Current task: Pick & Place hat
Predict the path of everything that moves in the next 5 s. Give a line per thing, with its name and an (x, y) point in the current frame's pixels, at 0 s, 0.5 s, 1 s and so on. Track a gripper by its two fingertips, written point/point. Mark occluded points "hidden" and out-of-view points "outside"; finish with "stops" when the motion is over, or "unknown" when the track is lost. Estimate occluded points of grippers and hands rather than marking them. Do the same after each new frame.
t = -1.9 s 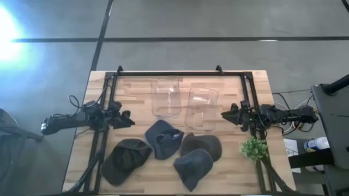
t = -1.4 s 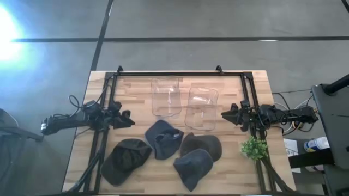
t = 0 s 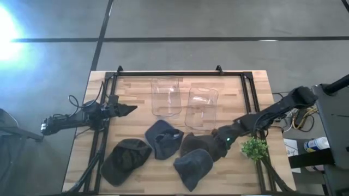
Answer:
faded blue cap: (193, 168) (190, 169) (186, 171) (179, 172) (172, 172) (169, 171) (169, 171) (173, 170) (180, 155) (183, 121) (179, 95)
charcoal gray cap: (201, 148) (199, 149) (196, 150) (191, 152) (186, 153) (183, 152) (184, 153) (187, 152) stops
robot's left gripper: (138, 108)/(137, 108) (139, 112)/(138, 112) (140, 122)/(139, 122) (136, 136)/(136, 136) (135, 146)/(135, 148) (141, 157)/(140, 162) (150, 172)/(148, 177) (167, 173)/(166, 179) (157, 160)/(158, 166) (141, 143)/(142, 150) (127, 111)/(130, 116)
robot's right gripper: (213, 158)/(215, 156) (204, 166)/(206, 161) (201, 166)/(203, 162) (192, 170)/(193, 166) (185, 167)/(186, 165) (181, 164)/(184, 161) (181, 164)/(184, 162) (177, 167)/(180, 165) (179, 167)/(180, 166) (179, 132)/(179, 132) (180, 100)/(180, 100)

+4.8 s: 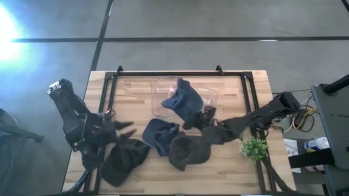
faded blue cap: (184, 101) (170, 88) (162, 94) (165, 99) (166, 102) stops
robot's left gripper: (133, 122)/(136, 128) (121, 102)/(124, 108) (117, 98)/(120, 103) (117, 97)/(120, 102) (118, 98)/(120, 103) (124, 117)/(126, 123) (137, 124)/(139, 129) (145, 117)/(146, 122) (149, 123)/(149, 127) (156, 128)/(155, 132) (154, 125)/(154, 125)
robot's right gripper: (184, 107)/(184, 107) (167, 94)/(167, 94) (159, 96)/(159, 96) (156, 106)/(160, 106) (169, 122)/(175, 119) (174, 143)/(178, 137) (159, 151)/(164, 147) (160, 153)/(166, 149) (161, 154)/(167, 149) (162, 155)/(167, 149) (162, 147)/(166, 141)

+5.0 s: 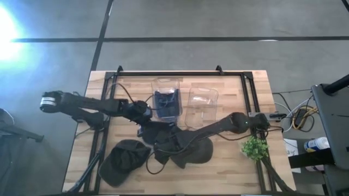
faded blue cap: (167, 104) (167, 104) (167, 106) (167, 107) (168, 111) (170, 116) (168, 122) (166, 126) (166, 127) stops
navy blue cap: (160, 136) (162, 100) (165, 98) (167, 96) (170, 99) (174, 105) (174, 112) (173, 117) (173, 118) (172, 119) (174, 121)
charcoal gray cap: (190, 150) (190, 150) (190, 149) (190, 149) (190, 149) (190, 149) (192, 152) (193, 154) stops
clear plastic bin: (167, 99) (167, 99) (167, 100) (166, 102) (168, 105) (170, 110) (167, 116) (164, 120) (164, 120) (164, 120) (167, 121)
robot's left gripper: (154, 125)/(154, 125) (150, 96)/(150, 96) (161, 92)/(161, 92) (163, 94)/(163, 94) (164, 99)/(165, 100) (174, 103)/(177, 107) (173, 114)/(176, 119) (170, 118)/(173, 124) (163, 122)/(165, 127) (144, 117)/(147, 121) (154, 117)/(157, 121)
robot's right gripper: (162, 147)/(166, 141) (177, 121)/(183, 114) (198, 112)/(206, 108) (203, 115)/(211, 111) (204, 115)/(211, 110) (204, 115)/(211, 110) (200, 120)/(207, 115) (188, 114)/(194, 111) (187, 122)/(193, 119) (183, 112)/(189, 110) (178, 111)/(184, 109)

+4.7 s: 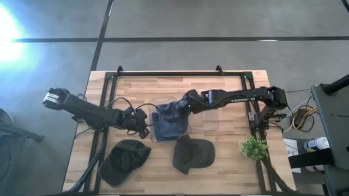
faded blue cap: (166, 127) (170, 128) (175, 128) (177, 128) (177, 128) (177, 128) (175, 124) (172, 115) (171, 110) stops
navy blue cap: (172, 120) (174, 122) (176, 123) (177, 125) (176, 125) (176, 125) (175, 121) (173, 112) (172, 107) stops
charcoal gray cap: (193, 154) (196, 156) (199, 157) stops
black cap: (123, 162) (123, 162) (123, 162) (123, 162) (123, 162) (123, 162) (123, 162) (123, 162) (123, 162) (125, 164) (131, 168)
clear plastic bin: (164, 120) (169, 121) (174, 121) (176, 121) (176, 121) (176, 121) (175, 117) (172, 109) (171, 104) stops
robot's left gripper: (145, 120)/(148, 124) (156, 118)/(159, 121) (159, 117)/(162, 121) (155, 110)/(158, 114) (161, 125)/(162, 129) (169, 135)/(169, 141) (160, 136)/(159, 142) (148, 129)/(149, 135) (130, 139)/(129, 145) (111, 140)/(112, 145) (112, 145)/(113, 150)
robot's right gripper: (182, 110)/(189, 108) (175, 113)/(180, 111) (174, 117)/(179, 114) (170, 114)/(175, 110) (185, 122)/(189, 117) (189, 143)/(188, 135) (182, 145)/(180, 137) (177, 127)/(177, 121) (172, 117)/(172, 109) (179, 133)/(178, 125) (184, 143)/(184, 134)

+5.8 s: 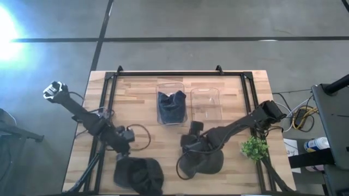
black cap: (140, 175) (140, 175) (140, 175) (140, 175) (141, 174) (144, 167) (150, 152) (156, 144) (163, 148) (178, 148) (188, 143)
robot's left gripper: (129, 149)/(130, 154) (120, 175)/(117, 181) (122, 186)/(120, 193) (123, 188)/(122, 194) (125, 179)/(124, 185) (130, 172)/(129, 178) (136, 160)/(136, 160) (141, 154)/(141, 154) (143, 165)/(143, 165) (161, 164)/(161, 164) (173, 147)/(173, 147)
robot's right gripper: (185, 145)/(187, 136) (187, 147)/(188, 139) (188, 146)/(189, 138) (188, 147)/(190, 138) (188, 147)/(190, 139) (188, 147)/(190, 139) (189, 149)/(191, 140) (193, 148)/(196, 140) (197, 131)/(198, 123) (179, 135)/(180, 128) (182, 149)/(181, 142)

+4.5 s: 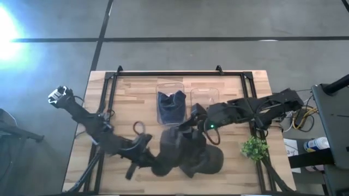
faded blue cap: (171, 110) (171, 110) (171, 110) (171, 110) (172, 110) (173, 110) (169, 108) (166, 107) stops
navy blue cap: (172, 107) (172, 107) (172, 107) (172, 107) (173, 107) (174, 107) (169, 106) (166, 105) stops
black cap: (178, 148) (188, 143) (190, 136) (207, 110) (210, 105) (210, 101) (209, 104) (207, 103) (204, 102) (202, 102) (201, 103)
clear plastic bin: (171, 104) (171, 104) (171, 104) (171, 104) (172, 104) (173, 104) (168, 102) (165, 101) stops
robot's left gripper: (161, 164)/(161, 164) (173, 147)/(173, 147) (176, 143)/(176, 143) (200, 118)/(200, 118) (205, 106)/(205, 106) (205, 106)/(205, 106) (203, 109)/(204, 109) (199, 107)/(200, 107) (194, 107)/(196, 107) (191, 108)/(193, 108) (188, 107)/(192, 109)
robot's right gripper: (179, 135)/(180, 128) (182, 149)/(181, 142) (196, 115)/(199, 108) (219, 98)/(224, 95) (228, 88)/(234, 85) (228, 84)/(234, 82) (228, 84)/(234, 82) (219, 107)/(225, 104) (207, 104)/(213, 102) (203, 103)/(209, 101) (200, 105)/(205, 102)

